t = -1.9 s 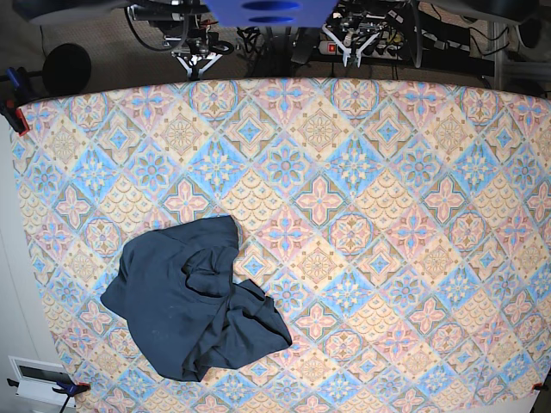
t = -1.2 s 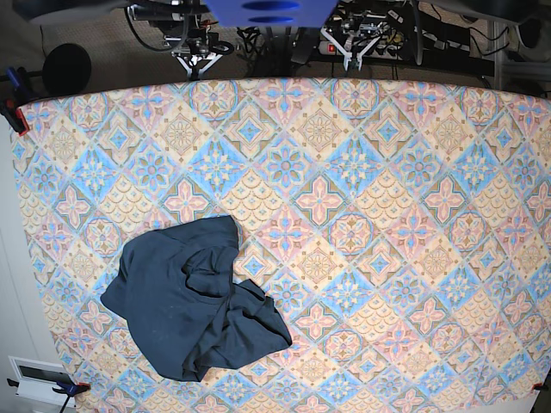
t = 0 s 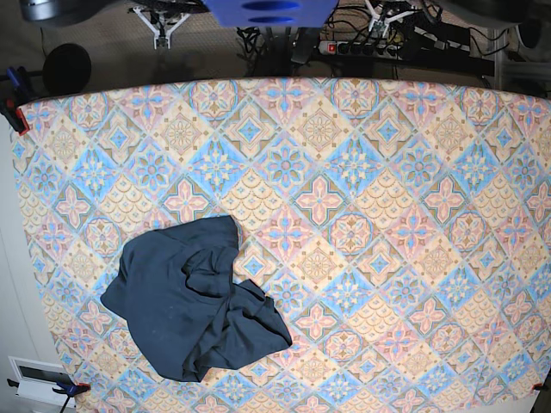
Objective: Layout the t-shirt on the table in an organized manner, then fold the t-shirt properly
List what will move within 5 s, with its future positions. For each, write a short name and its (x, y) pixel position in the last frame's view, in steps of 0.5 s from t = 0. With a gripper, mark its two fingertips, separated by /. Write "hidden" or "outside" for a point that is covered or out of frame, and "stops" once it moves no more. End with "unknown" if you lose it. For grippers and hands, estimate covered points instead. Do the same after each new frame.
dark blue t-shirt: (191, 301) (191, 301) (191, 301) (191, 301) (191, 301) (191, 301) (191, 301) (191, 301) (191, 302) (184, 313) (163, 296)
robot's left gripper: (382, 10)/(381, 10) (394, 16)/(394, 16) (396, 47)/(395, 46) (398, 78)/(397, 78) (390, 98)/(389, 98) (378, 148)/(378, 148) (391, 177)/(389, 177) (395, 177)/(375, 174) (388, 170)/(368, 168) (387, 170)/(367, 167) (372, 189)/(369, 189)
robot's right gripper: (171, 10)/(171, 10) (149, 23)/(149, 23) (139, 63)/(139, 63) (136, 95)/(136, 95) (169, 151)/(169, 151) (207, 204)/(189, 206) (235, 234)/(214, 240) (240, 235)/(216, 243) (239, 220)/(218, 228) (176, 243)/(173, 243) (85, 190)/(83, 189)

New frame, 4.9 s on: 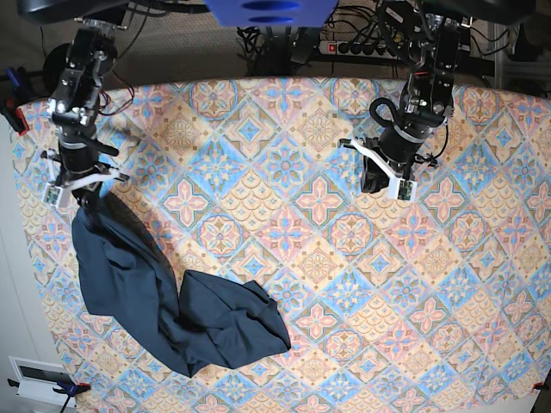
dark blue t-shirt: (169, 303) (142, 266) (133, 254) (135, 254) (137, 255) (140, 256) (160, 242) (174, 233) (177, 233) (178, 233) (173, 231)
robot's left gripper: (372, 184)/(368, 183) (352, 225)/(348, 224) (264, 260)/(248, 254) (237, 252)/(219, 244) (232, 247)/(231, 247) (308, 254)/(308, 254) (298, 258)/(297, 258) (271, 259)/(270, 258) (193, 245)/(169, 232) (209, 237)/(183, 226) (203, 225)/(177, 214)
robot's right gripper: (100, 203)/(98, 202) (33, 161)/(32, 159) (28, 157)/(28, 156) (35, 159)/(34, 158) (43, 161)/(42, 160) (74, 169)/(73, 168) (174, 159)/(173, 160) (215, 146)/(214, 148) (166, 165)/(164, 166) (95, 173)/(94, 173) (84, 165)/(82, 166)

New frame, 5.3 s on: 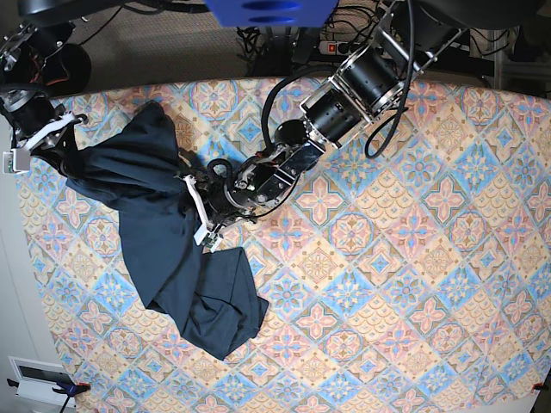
dark blue t-shirt: (171, 231) (177, 237) (202, 244) (256, 233) (298, 219) (254, 223) (218, 227) stops
robot's left gripper: (187, 211)/(172, 203) (179, 248)/(178, 247) (230, 260)/(229, 260) (325, 228)/(323, 227) (367, 211)/(365, 210) (357, 235)/(346, 233) (390, 259)/(370, 259) (389, 259)/(370, 259) (369, 253)/(350, 251) (364, 249)/(358, 249) (384, 245)/(383, 245)
robot's right gripper: (84, 165)/(82, 166) (84, 165)/(82, 165) (104, 167)/(102, 168) (155, 176)/(153, 177) (164, 181)/(163, 182) (91, 186)/(89, 186) (42, 198)/(40, 198) (35, 196)/(33, 196) (44, 193)/(43, 193) stops

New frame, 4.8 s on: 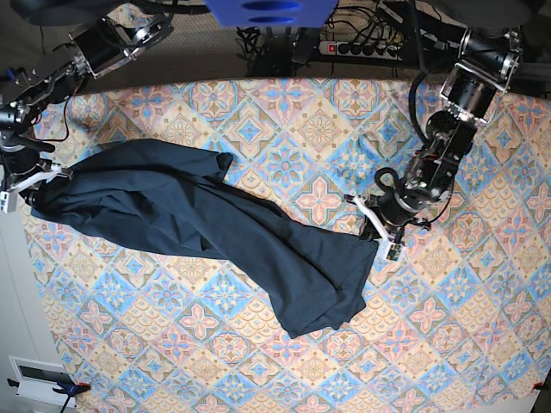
dark blue t-shirt: (215, 226) (215, 226) (215, 226) (215, 226) (215, 226) (215, 226) (215, 226) (218, 225) (238, 217) (265, 203) (274, 186)
robot's left gripper: (361, 235)/(361, 234) (405, 241)/(404, 241) (390, 258)/(365, 256) (366, 248)/(351, 245) (379, 252)/(378, 251) (383, 261)/(360, 257) (374, 249)/(352, 246) (352, 248)/(351, 248) (414, 228)/(413, 228) (487, 195)/(486, 195) (494, 166)/(493, 166)

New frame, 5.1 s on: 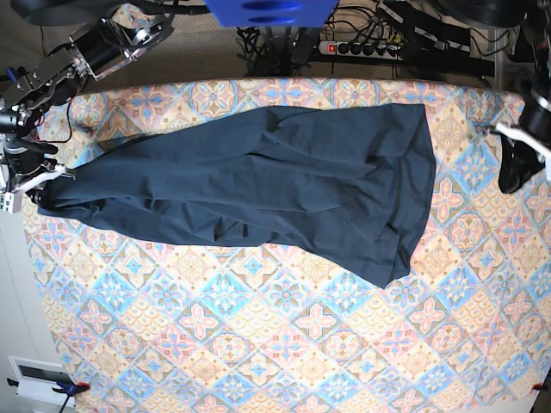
dark blue t-shirt: (275, 183) (275, 183) (275, 183) (277, 180) (279, 172) (281, 167) (282, 167) stops
robot's left gripper: (500, 181)/(498, 181) (437, 256)/(422, 257) (412, 269)/(396, 268) (404, 258)/(403, 258) (450, 196)/(449, 196) (487, 209)/(469, 207) (437, 249)/(419, 249) (280, 268)/(262, 258) (229, 232)/(214, 220) (212, 223)/(198, 210) (202, 232)/(187, 218)
robot's right gripper: (48, 192)/(46, 192) (48, 191)/(47, 191) (48, 191)/(47, 190) (48, 192)/(47, 191) (48, 201)/(47, 201) (49, 200)/(47, 200) (59, 182)/(52, 180) (74, 194)/(65, 193) stops

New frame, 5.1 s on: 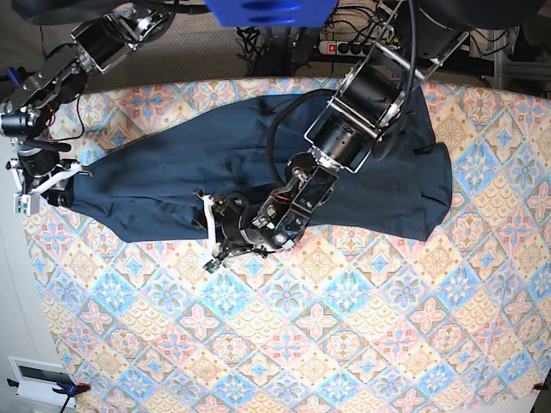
dark blue t-shirt: (286, 168) (286, 168) (286, 168) (286, 168) (286, 168) (286, 168) (284, 170) (277, 182) (285, 198) (294, 215) (297, 221)
robot's left gripper: (203, 230)/(188, 216) (203, 223)/(197, 218) (194, 244)/(193, 243) (204, 237)/(183, 228) (204, 230)/(183, 223) (217, 227)/(194, 223) (202, 224)/(201, 224) (202, 286)/(201, 286) (261, 336)/(260, 336) (330, 399)/(315, 401) (360, 293)/(344, 292)
robot's right gripper: (73, 195)/(64, 194) (73, 195)/(64, 193) (72, 194)/(63, 193) (73, 194)/(64, 193) (73, 194)/(64, 193) (73, 195)/(64, 194) (73, 195)/(64, 194) (76, 187)/(66, 186) (146, 178)/(136, 182) stops

